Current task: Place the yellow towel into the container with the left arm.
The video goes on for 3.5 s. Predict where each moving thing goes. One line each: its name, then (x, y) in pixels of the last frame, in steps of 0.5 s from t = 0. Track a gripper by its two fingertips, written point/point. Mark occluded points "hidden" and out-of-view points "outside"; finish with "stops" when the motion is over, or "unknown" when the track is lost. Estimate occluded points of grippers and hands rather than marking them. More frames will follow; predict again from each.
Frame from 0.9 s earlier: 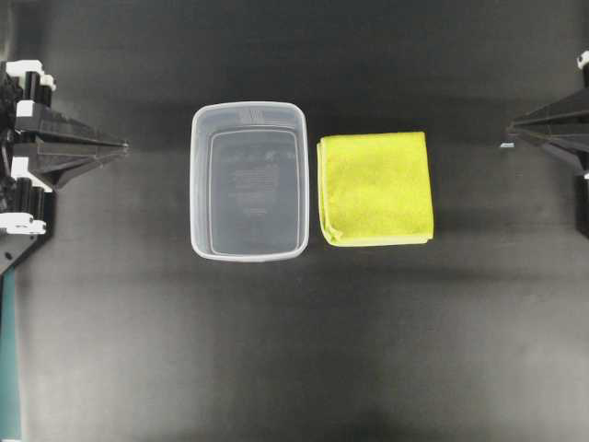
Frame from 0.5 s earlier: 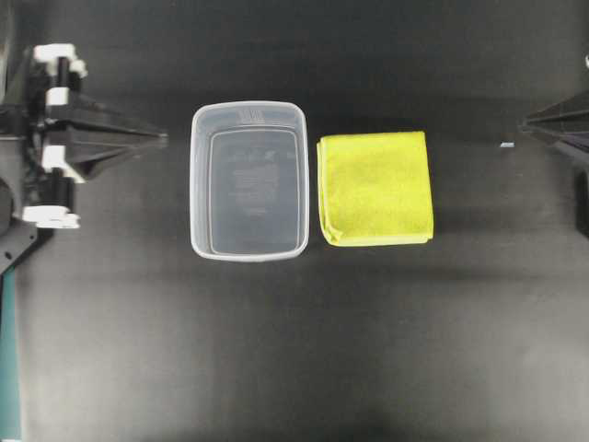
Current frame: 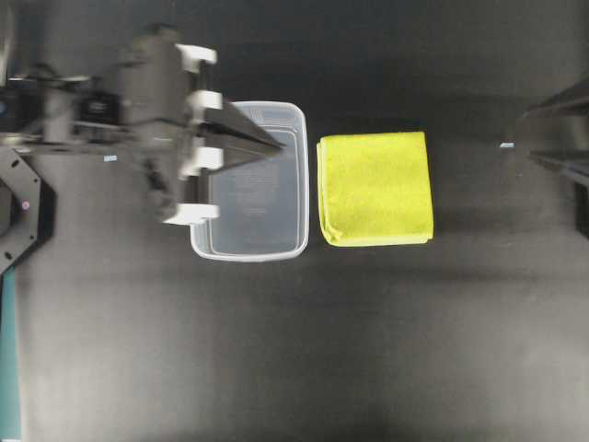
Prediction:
yellow towel: (375, 189) (375, 189) (375, 189) (377, 188) (382, 185) (349, 179) (278, 175) (248, 177)
robot's left gripper: (283, 142)/(284, 149) (350, 113)/(355, 174) (387, 133)/(392, 195) (389, 153)/(390, 208) (395, 192)/(395, 201) (386, 153)/(386, 164) (275, 144)/(275, 155) (258, 153)/(258, 164)
robot's right gripper: (542, 159)/(536, 99) (582, 158)/(575, 82) (587, 157)/(580, 80) outside/(584, 79) stops

